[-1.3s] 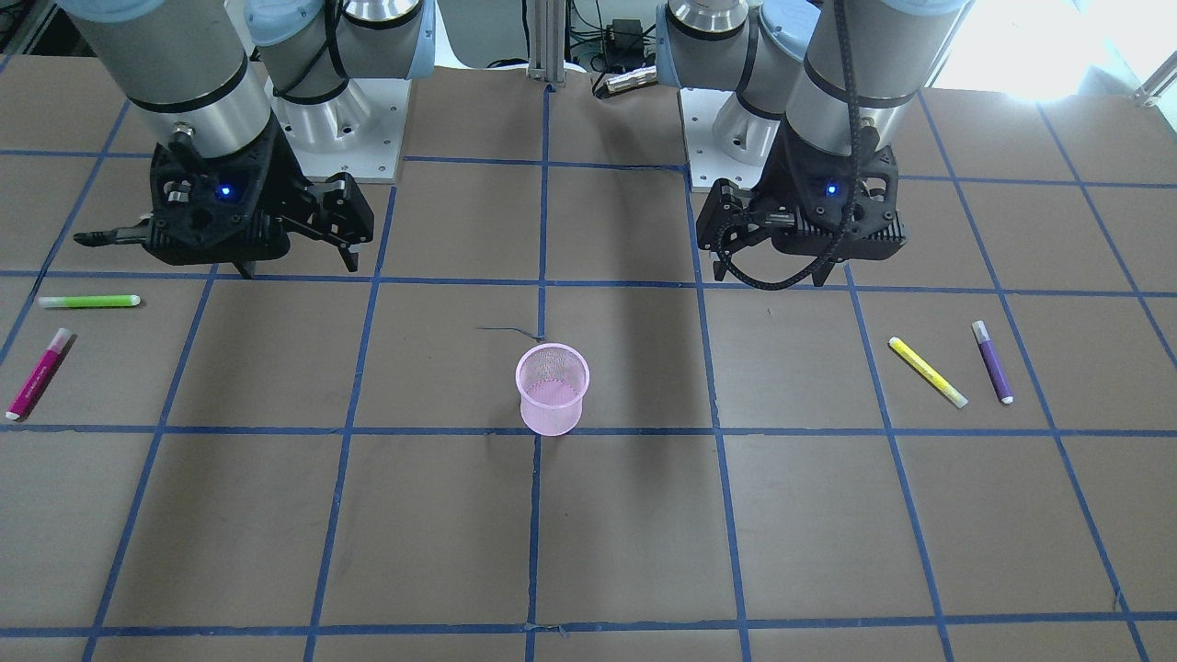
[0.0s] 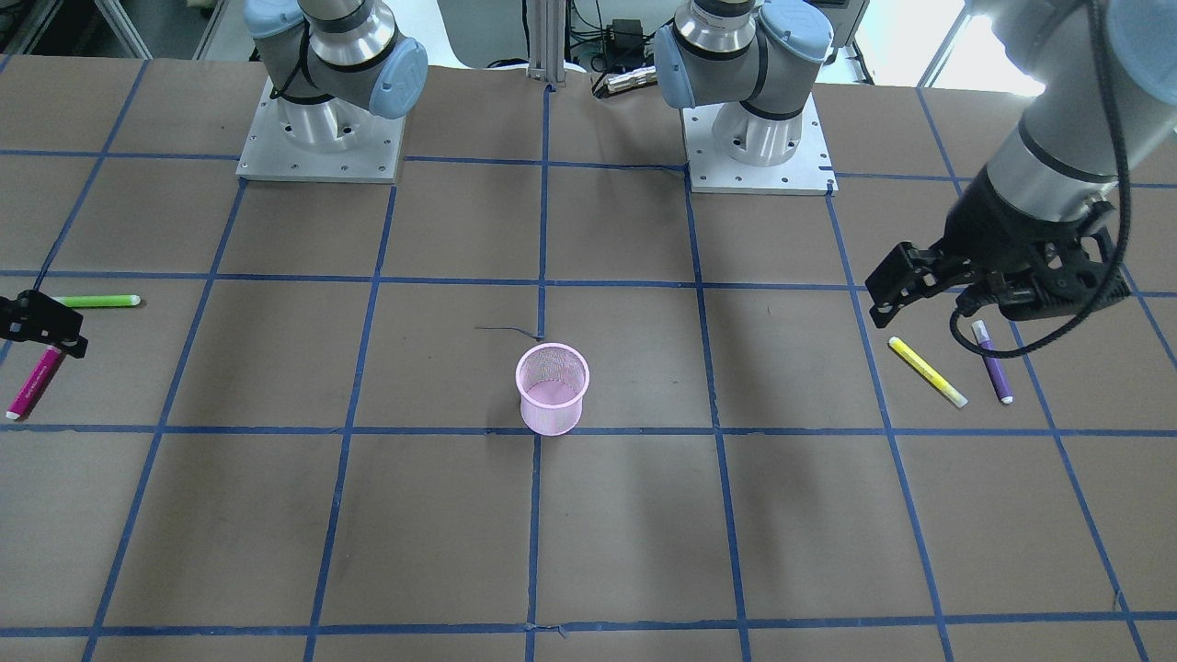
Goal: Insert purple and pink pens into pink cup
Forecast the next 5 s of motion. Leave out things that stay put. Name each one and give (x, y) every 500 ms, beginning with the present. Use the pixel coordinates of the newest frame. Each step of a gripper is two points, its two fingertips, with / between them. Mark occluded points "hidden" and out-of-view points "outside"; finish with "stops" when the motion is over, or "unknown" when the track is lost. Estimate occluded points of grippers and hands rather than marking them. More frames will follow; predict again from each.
pink pen: (40, 373) (40, 373) (40, 373) (40, 373) (28, 371) (30, 364) (82, 355) (310, 352) (475, 356) (559, 365) (555, 374)
purple pen: (993, 362) (993, 362) (993, 362) (993, 362) (993, 362) (995, 362) (1003, 361) (1039, 362) (1035, 359) (985, 351) (916, 349)
robot's left gripper: (955, 312)/(876, 321) (1055, 362)/(988, 379) (1072, 404)/(1007, 404) (1046, 396)/(988, 391) (1026, 395)/(981, 391) (1003, 395)/(986, 393) (1009, 394)/(1004, 394) (1062, 401)/(1056, 400) (1065, 400)/(1058, 400) (1001, 390)/(995, 390) (934, 373)/(927, 373)
robot's right gripper: (78, 352)/outside (25, 391)/outside (41, 393)/outside (49, 393)/(0, 395) (29, 397)/(11, 398) (4, 398)/outside (107, 381)/(89, 385) (331, 392)/(313, 399) (522, 365)/(506, 371) (574, 382)/(558, 387) (562, 382)/(547, 385)

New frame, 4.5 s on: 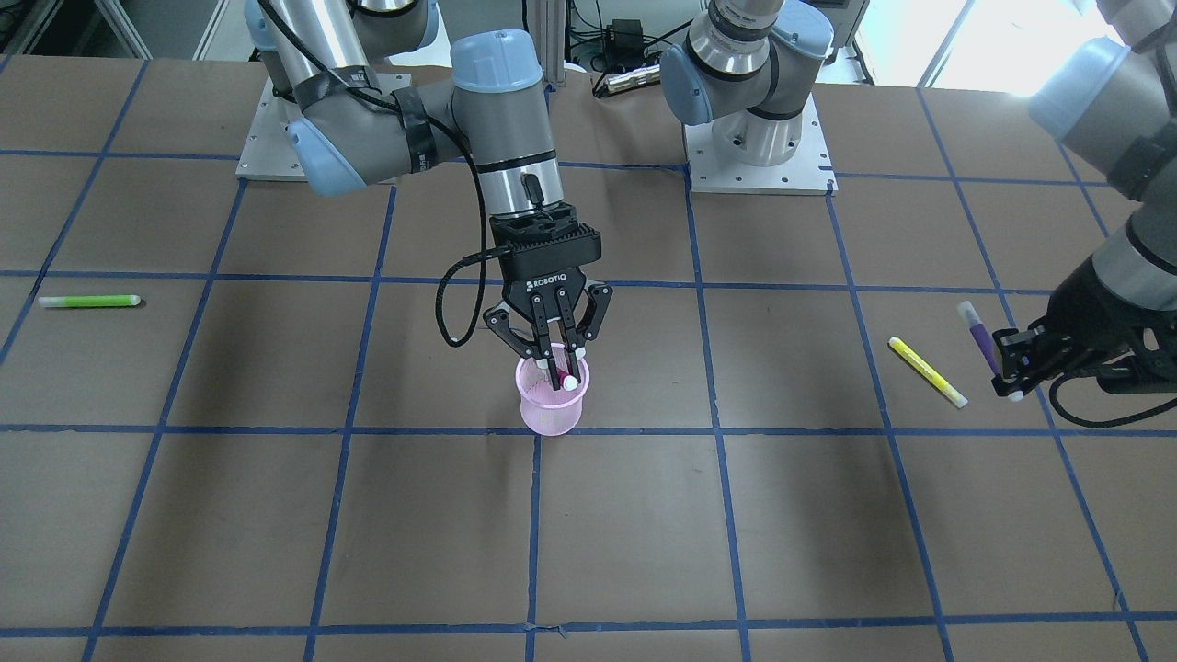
pink pen: (559, 364) (555, 374) (552, 383) stops
purple pen: (989, 351) (921, 349) (852, 347) (774, 350) (686, 357) (598, 365) (568, 371) (562, 374) (556, 378) (552, 383) (548, 388)
robot's left gripper: (1006, 391)/(1000, 391) (939, 373)/(932, 374) (859, 376)/(852, 377) (802, 399)/(794, 399) (655, 401)/(647, 401) (583, 405)/(575, 404) (528, 391)/(521, 390) (542, 400)/(535, 400) (555, 406)/(547, 406) (599, 394)/(530, 399) (646, 391)/(556, 401)
robot's right gripper: (574, 381)/(558, 386) (562, 382)/(548, 386) (575, 375)/(527, 388) (545, 392)/(462, 406) (458, 373)/(371, 382) (406, 319)/(315, 321) (389, 279)/(297, 283) stops

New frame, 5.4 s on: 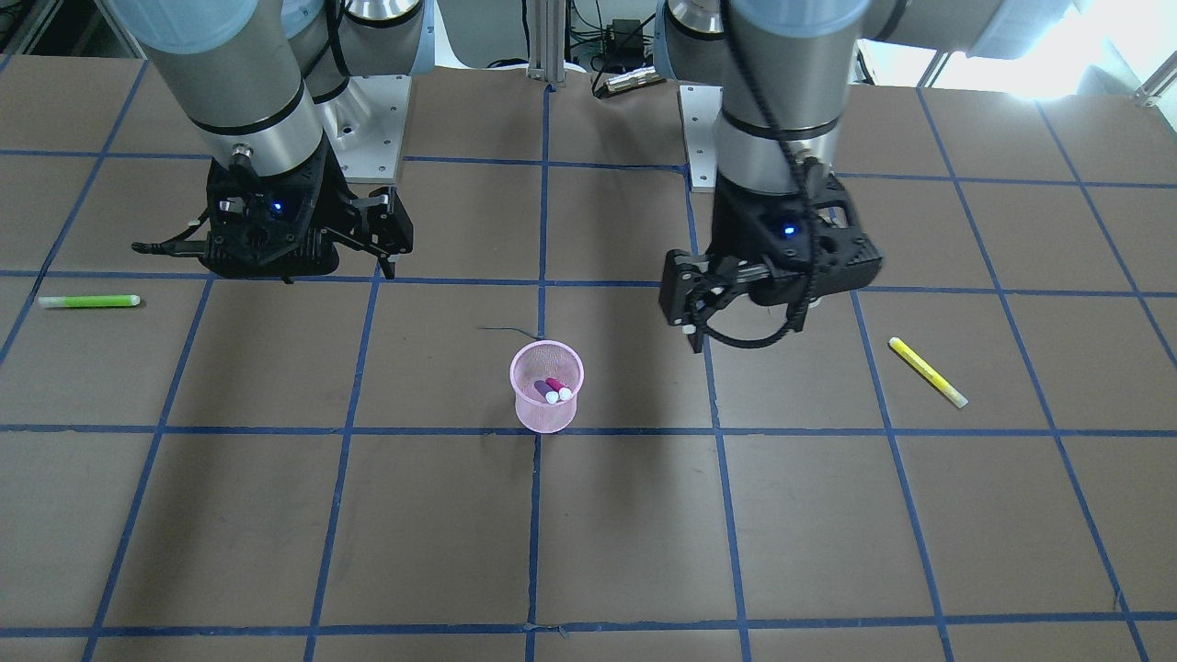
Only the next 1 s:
robot's left gripper: (781, 331)/(691, 349) (849, 266)/(763, 278) (820, 251)/(733, 257)
robot's right gripper: (388, 273)/(297, 276) (374, 272)/(281, 278) (359, 265)/(264, 274)

